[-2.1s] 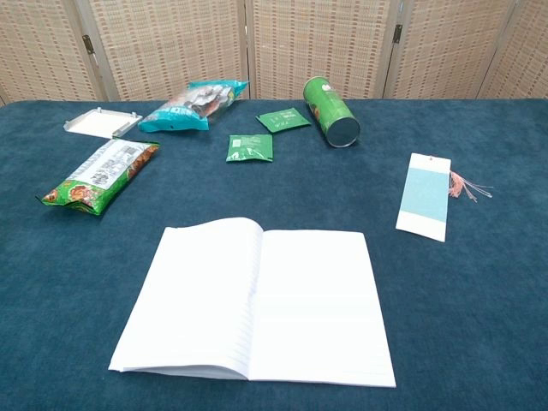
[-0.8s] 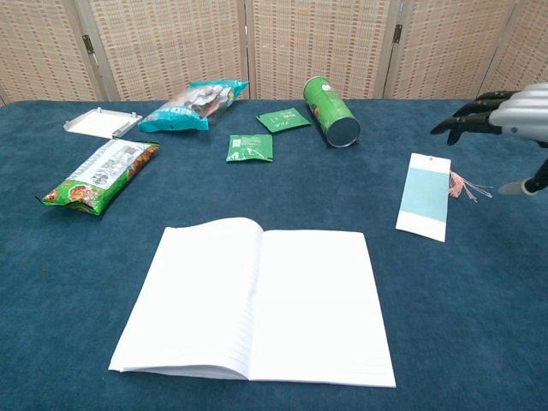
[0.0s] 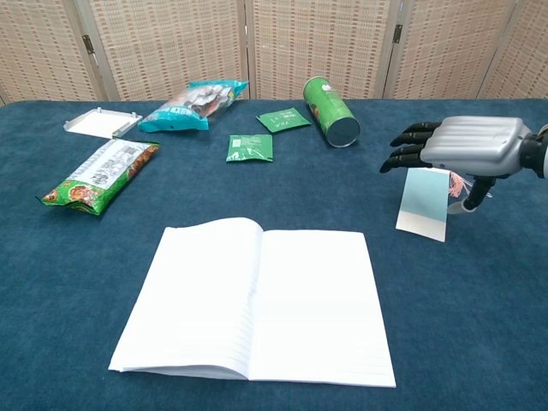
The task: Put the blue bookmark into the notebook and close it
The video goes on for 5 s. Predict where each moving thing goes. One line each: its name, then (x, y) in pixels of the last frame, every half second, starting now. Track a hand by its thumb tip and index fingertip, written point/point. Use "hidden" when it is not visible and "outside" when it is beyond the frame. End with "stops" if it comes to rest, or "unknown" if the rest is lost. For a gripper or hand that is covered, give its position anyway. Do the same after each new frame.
blue bookmark with pink tassel: (425, 196) (425, 196) (425, 196) (425, 196) (426, 197) (417, 177) (341, 178) (290, 259) (301, 287) (294, 299) (289, 299)
right robot hand: (450, 209)/(382, 170) (445, 214)/(381, 182) (448, 218)/(387, 192) (451, 218)/(395, 196) (450, 218)/(400, 201) (435, 203)/(389, 184) (365, 207)/(313, 185) (324, 277)/(259, 265) (332, 312)/(267, 302) (326, 331)/(259, 320) (324, 331)/(249, 319)

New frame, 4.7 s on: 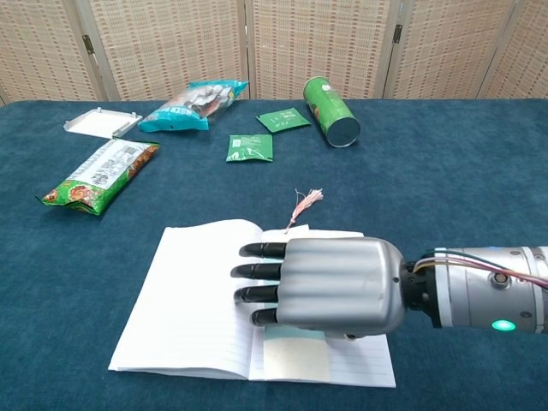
left robot hand: outside outside outside outside outside (17, 249)/(73, 155) (61, 304)/(136, 202) (84, 343)/(164, 244) (94, 365)/(173, 272) (100, 374)/(181, 282) (113, 372)/(192, 278)
right robot hand: (325, 332)/(256, 323) (324, 331)/(244, 316) (336, 307)/(249, 285) (383, 242)/(301, 206) (467, 179)/(391, 125) (536, 151)/(475, 83) (546, 144)/(514, 72) (546, 145)/(528, 73) (546, 146)/(531, 74) (546, 146)/(535, 73) (546, 144)/(539, 71)

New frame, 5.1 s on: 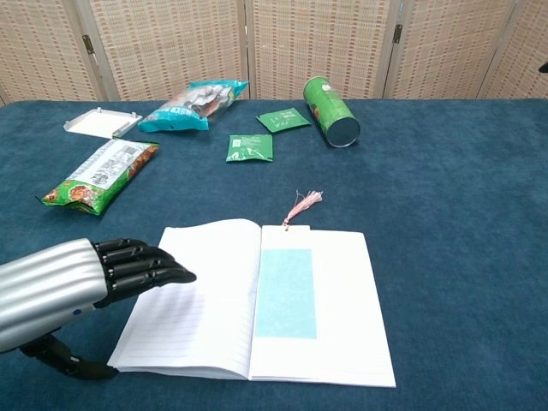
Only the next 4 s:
blue bookmark with pink tassel: (285, 298) (297, 292) (304, 285) stops
white and yellow notebook: (256, 304) (268, 298) (281, 290) (292, 285) (324, 281) (336, 292) stops
left robot hand: (116, 372)/(194, 277) (134, 354)/(200, 266) (148, 304)/(200, 221) (187, 267)/(228, 170) (242, 251)/(289, 144) (289, 263)/(347, 156) (188, 217)/(223, 122) (20, 179)/(40, 96) outside

